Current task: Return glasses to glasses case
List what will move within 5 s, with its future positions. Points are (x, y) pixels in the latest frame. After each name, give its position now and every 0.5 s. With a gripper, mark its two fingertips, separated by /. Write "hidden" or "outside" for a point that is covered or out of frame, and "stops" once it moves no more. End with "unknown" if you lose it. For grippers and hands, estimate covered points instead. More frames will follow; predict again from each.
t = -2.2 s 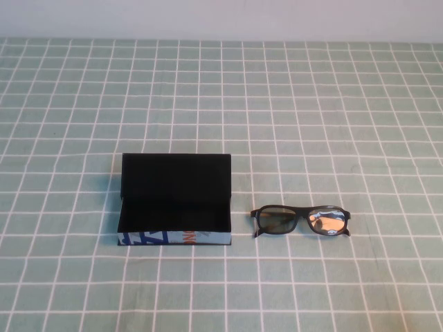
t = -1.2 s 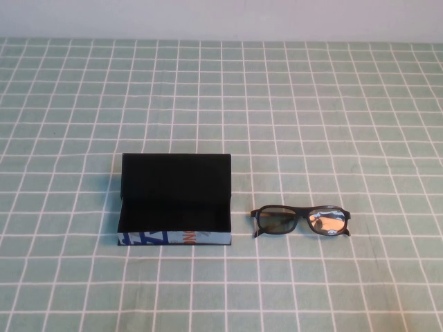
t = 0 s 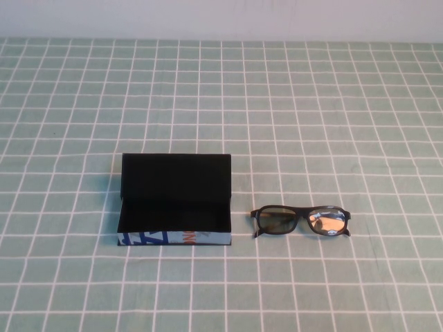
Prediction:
black-framed glasses: (301, 221) (301, 221) (301, 221) (301, 221) (301, 221) (302, 221) (290, 202) (239, 182) (186, 203) (178, 215) (176, 220)
robot's left gripper: outside outside outside outside outside outside outside outside outside outside (50, 202)/(51, 202)
robot's right gripper: outside outside outside (362, 140)/(362, 140) (306, 202)/(308, 193) (296, 220)/(301, 200) (297, 210)/(297, 209) (230, 166)/(230, 164) (175, 208)/(175, 206) (176, 210)/(176, 204) (176, 184)/(178, 178)

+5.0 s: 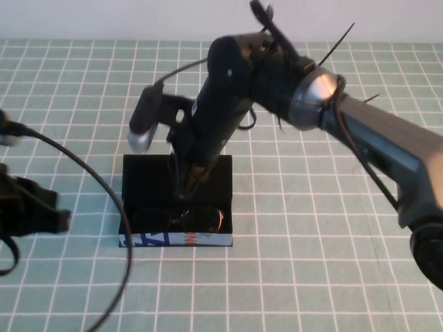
black and blue glasses case: (176, 199) (176, 199) (176, 199) (177, 201) (178, 204) (177, 212) (177, 218) stops
robot's left gripper: (50, 202)/(51, 202) (145, 244)/(145, 244) (167, 244)/(167, 244) (167, 236)/(167, 237) (169, 234)/(169, 234) (169, 234)/(169, 234) (170, 239)/(170, 239) (96, 270)/(96, 270) outside outside outside
robot's right gripper: (176, 184)/(178, 178) (206, 126)/(206, 125) (223, 144)/(223, 144) (203, 154)/(203, 154) (168, 170)/(168, 170) (171, 194)/(171, 194) (174, 199)/(174, 199) (169, 117)/(169, 117) outside outside outside

